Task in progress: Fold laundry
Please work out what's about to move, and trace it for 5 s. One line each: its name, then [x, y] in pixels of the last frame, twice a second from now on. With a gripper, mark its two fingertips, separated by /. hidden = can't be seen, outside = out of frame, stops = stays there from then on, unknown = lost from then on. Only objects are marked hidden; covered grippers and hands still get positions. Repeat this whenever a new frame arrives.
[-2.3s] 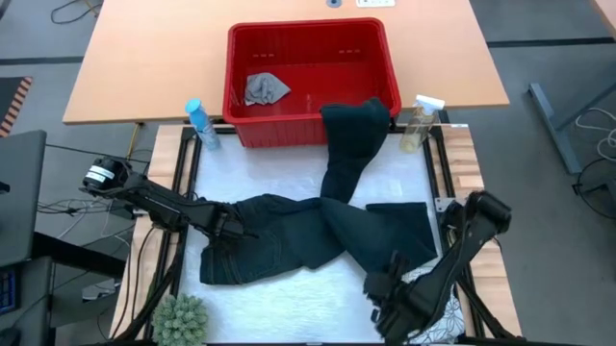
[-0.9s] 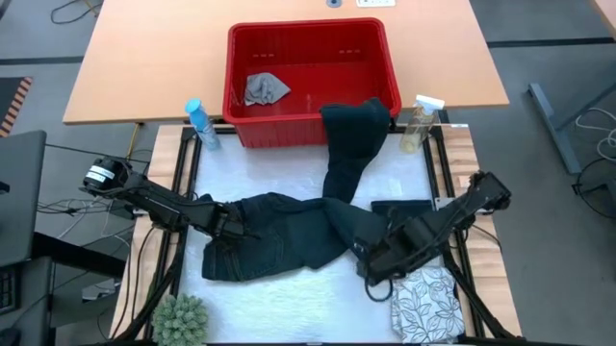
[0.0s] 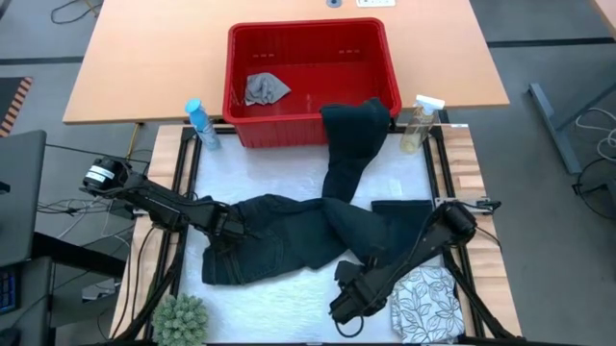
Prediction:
dark jeans: [323, 213] [323, 213] [321, 211] [317, 202] stops
robot's left gripper: [214, 227]/[217, 233] [213, 228]/[215, 233] [211, 224]/[214, 230] [208, 223]/[210, 229] [207, 223]/[210, 229] [206, 226]/[209, 232] [206, 227]/[209, 232] [205, 228]/[208, 234] [206, 228]/[208, 234] [207, 226]/[209, 232] [199, 223]/[201, 229]
robot's right gripper: [363, 277]/[369, 259] [374, 258]/[380, 248] [364, 245]/[364, 244] [378, 168]/[379, 167] [382, 156]/[388, 148] [378, 168]/[389, 160] [369, 203]/[382, 198] [367, 212]/[380, 209] [374, 220]/[383, 217] [384, 211]/[384, 211] [393, 218]/[393, 217]

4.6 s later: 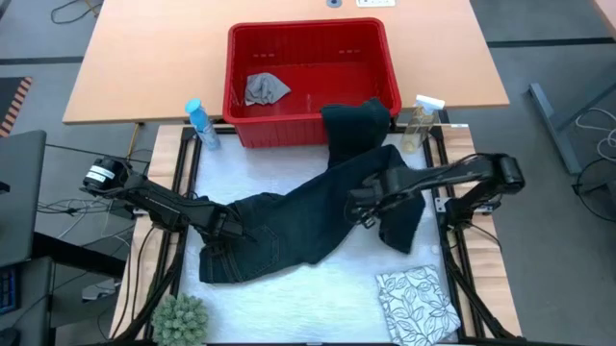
dark jeans: [321, 199] [318, 201] [317, 201] [317, 201] [317, 201] [317, 201] [317, 201] [315, 205] [316, 206] [307, 200] [300, 196]
robot's left gripper: [206, 226]/[208, 232] [199, 222]/[202, 228] [206, 226]/[209, 232] [256, 242]/[258, 247] [233, 232]/[237, 243] [236, 223]/[241, 238] [227, 228]/[234, 240] [224, 242]/[229, 252] [226, 249]/[226, 250] [210, 218]/[210, 218] [195, 205]/[195, 205]
robot's right gripper: [384, 207]/[385, 207] [397, 212]/[397, 211] [400, 207]/[400, 207] [401, 210]/[401, 210] [401, 213]/[401, 212] [401, 215]/[401, 215] [400, 216]/[400, 216] [397, 218]/[397, 218] [400, 213]/[400, 213] [399, 205]/[400, 205] [413, 235]/[413, 235]

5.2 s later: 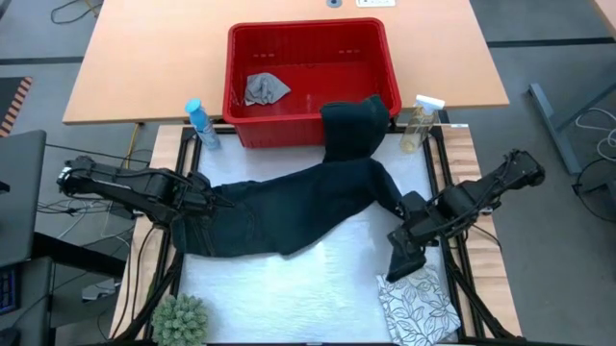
dark jeans: [299, 196] [303, 199] [306, 203] [306, 203] [304, 197] [304, 193] [302, 188] [304, 190] [299, 200] [296, 208] [299, 213]
robot's left gripper: [196, 203]/[196, 203] [196, 202]/[196, 202] [197, 200]/[197, 200] [197, 199]/[197, 199] [200, 200]/[200, 200] [205, 199]/[205, 199] [205, 199]/[205, 199] [208, 202]/[208, 202] [221, 251]/[221, 251] [207, 287]/[207, 287] [210, 282]/[210, 282]
robot's right gripper: [410, 232]/[411, 232] [451, 268]/[452, 267] [462, 258]/[462, 258] [447, 249]/[448, 249] [418, 212]/[418, 212] [415, 170]/[415, 170] [412, 130]/[412, 130] [387, 149]/[387, 148] [392, 156]/[392, 155] [398, 160]/[398, 159] [397, 203]/[398, 203]

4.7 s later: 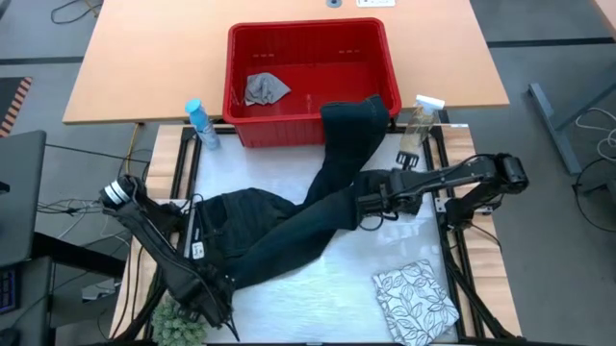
dark jeans: [295, 210] [302, 215] [308, 221] [313, 226] [313, 227] [313, 232] [313, 234] [313, 234] [312, 233] stops
robot's left gripper: [207, 286]/[207, 286] [209, 275]/[209, 275] [213, 268]/[213, 269] [202, 279]/[202, 279] [211, 292]/[211, 292] [238, 306]/[232, 313] [239, 311]/[226, 325] [249, 310]/[237, 323] [247, 231]/[248, 236] [233, 246]/[233, 246] [225, 239]/[225, 239]
robot's right gripper: [399, 174]/[399, 173] [415, 236]/[415, 235] [471, 263]/[472, 262] [492, 269]/[493, 268] [467, 279]/[469, 277] [466, 280]/[467, 277] [465, 279]/[466, 276] stops

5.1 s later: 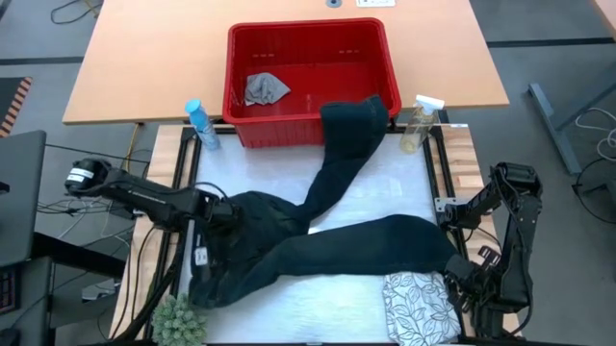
dark jeans: [309, 229] [306, 216] stops
robot's left gripper: [226, 233]/[226, 233] [236, 201]/[236, 201] [256, 205]/[256, 205] [251, 205]/[251, 205] [251, 205]/[251, 205] [252, 207]/[252, 207] [253, 214]/[253, 214] [254, 214]/[254, 214] [263, 208]/[263, 208] [263, 214]/[263, 214] [262, 226]/[262, 226]
robot's right gripper: [465, 273]/[467, 270] [463, 271]/[464, 268] [452, 278]/[454, 275] [435, 291]/[436, 287] [429, 265]/[431, 262] [345, 244]/[346, 242] [300, 262]/[301, 252] [311, 267]/[310, 253] [308, 270]/[309, 256] stops

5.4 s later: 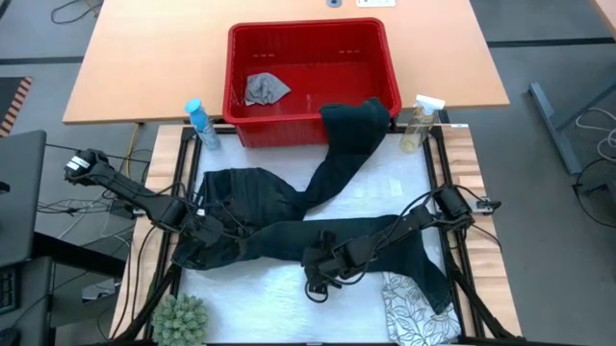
dark jeans: [305, 213] [305, 213] [305, 213] [305, 213] [305, 213] [305, 213] [305, 215] [305, 222] [305, 229] stops
robot's left gripper: [262, 228]/[262, 228] [260, 229]/[260, 229] [258, 229]/[258, 229] [262, 233]/[262, 233] [260, 233]/[260, 233] [260, 234]/[260, 234] [259, 233]/[259, 233] [258, 233]/[258, 233] [258, 234]/[258, 234] stops
robot's right gripper: [306, 266]/[309, 253] [312, 257]/[314, 248] [314, 255]/[315, 253] [293, 266]/[295, 251] [294, 269]/[295, 253] [305, 254]/[306, 247] [303, 255]/[303, 255] [307, 280]/[307, 279] [331, 290]/[331, 289] [329, 300]/[329, 296] [338, 315]/[337, 305]

